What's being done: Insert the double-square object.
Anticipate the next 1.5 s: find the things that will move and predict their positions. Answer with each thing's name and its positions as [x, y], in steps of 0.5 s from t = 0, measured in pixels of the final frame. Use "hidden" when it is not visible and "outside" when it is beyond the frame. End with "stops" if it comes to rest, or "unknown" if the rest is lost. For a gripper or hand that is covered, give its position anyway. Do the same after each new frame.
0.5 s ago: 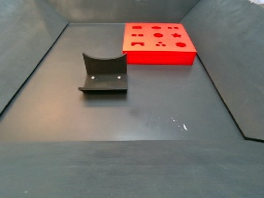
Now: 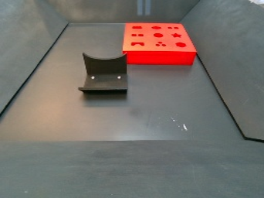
blue-grey double-square peg: [144, 5] [137, 11] [137, 14] [138, 15]

